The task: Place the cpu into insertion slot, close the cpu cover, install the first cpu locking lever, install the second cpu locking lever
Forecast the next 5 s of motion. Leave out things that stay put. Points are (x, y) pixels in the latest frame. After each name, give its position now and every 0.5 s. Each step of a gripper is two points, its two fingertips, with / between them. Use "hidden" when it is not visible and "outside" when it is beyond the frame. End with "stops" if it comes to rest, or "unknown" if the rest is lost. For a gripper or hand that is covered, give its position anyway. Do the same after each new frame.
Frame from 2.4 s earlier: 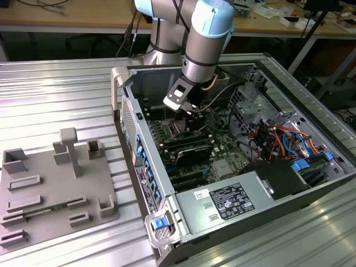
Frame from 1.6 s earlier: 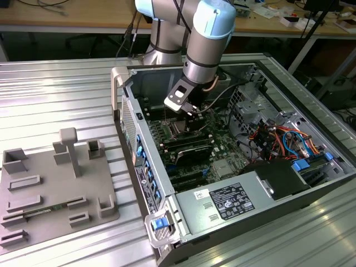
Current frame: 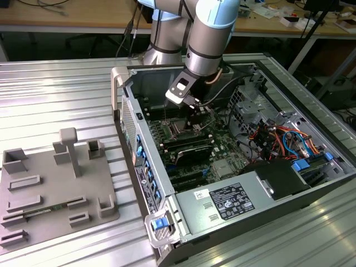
gripper: (190, 126)/(183, 114) (188, 124)/(185, 117) (187, 120)/(186, 120) (187, 120)/(186, 120) (187, 120)/(186, 120) (187, 120)/(186, 120) (187, 119)/(187, 119) (187, 119)/(187, 119) (188, 119)/(187, 119) (188, 118)/(188, 118) (189, 116)/(189, 116)

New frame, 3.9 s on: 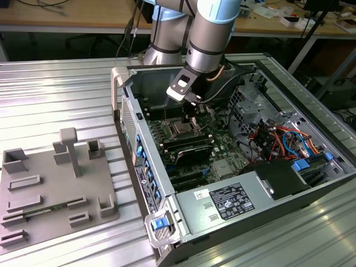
gripper: (187, 119)/(187, 119) (188, 119)/(188, 118) (189, 117)/(189, 116) (190, 114)/(190, 114) (190, 113)/(190, 113) (190, 113)/(190, 113) (190, 113)/(190, 113) (191, 113)/(191, 113) (193, 113)/(193, 113) (195, 112)/(195, 112) (197, 110)/(197, 109)

